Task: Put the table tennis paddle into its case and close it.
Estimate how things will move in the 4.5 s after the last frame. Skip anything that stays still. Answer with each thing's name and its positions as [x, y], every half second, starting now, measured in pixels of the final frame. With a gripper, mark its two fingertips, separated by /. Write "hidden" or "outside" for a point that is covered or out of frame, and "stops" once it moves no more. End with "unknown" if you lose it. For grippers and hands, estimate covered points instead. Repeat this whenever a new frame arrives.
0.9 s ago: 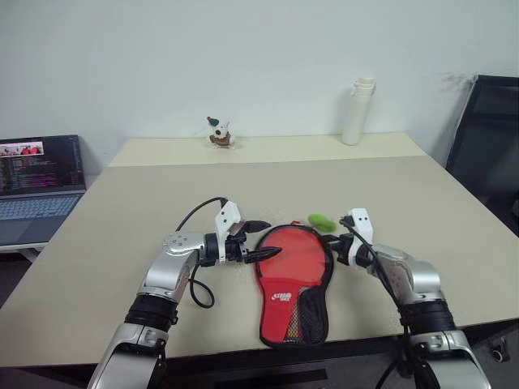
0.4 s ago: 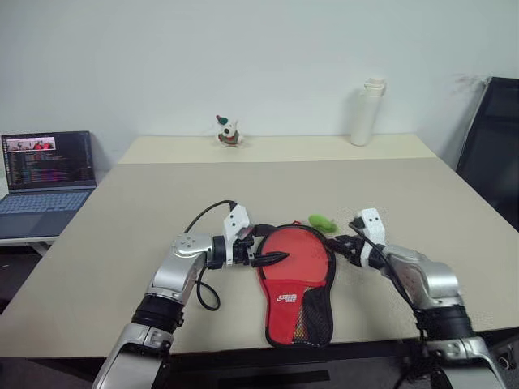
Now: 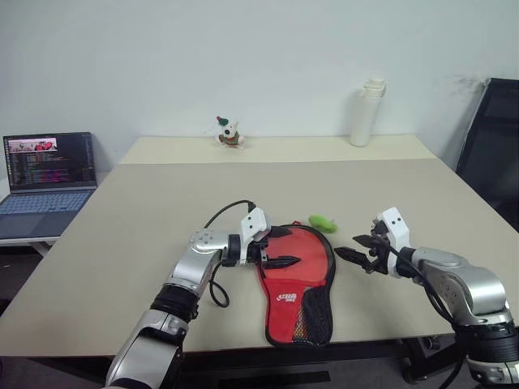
red and black paddle case: [298, 284] [300, 284] [301, 284] [301, 284] [304, 285] [308, 286] [309, 287] [309, 288] [308, 287] [305, 284]
green plush zipper charm: [323, 224] [325, 223] [327, 223] [329, 222] [345, 232] [375, 275] [366, 355] [361, 387] [345, 378] [336, 365]
left gripper: [301, 259]/[292, 232] [306, 273]/[299, 246] [307, 272]/[301, 245] [309, 271]/[303, 245] [312, 271]/[305, 245] [315, 272]/[308, 246] [316, 273]/[309, 247] [317, 273]/[309, 247] [317, 273]/[309, 247] [310, 268]/[302, 241]
right gripper: [333, 249]/[352, 237] [315, 222]/[334, 210] [317, 222]/[332, 212] [320, 221]/[330, 215] [345, 238]/[340, 224] [373, 276]/[367, 267] [367, 357]/[363, 347] [367, 387]/[365, 377] [360, 304]/[365, 290] [356, 248]/[366, 235]

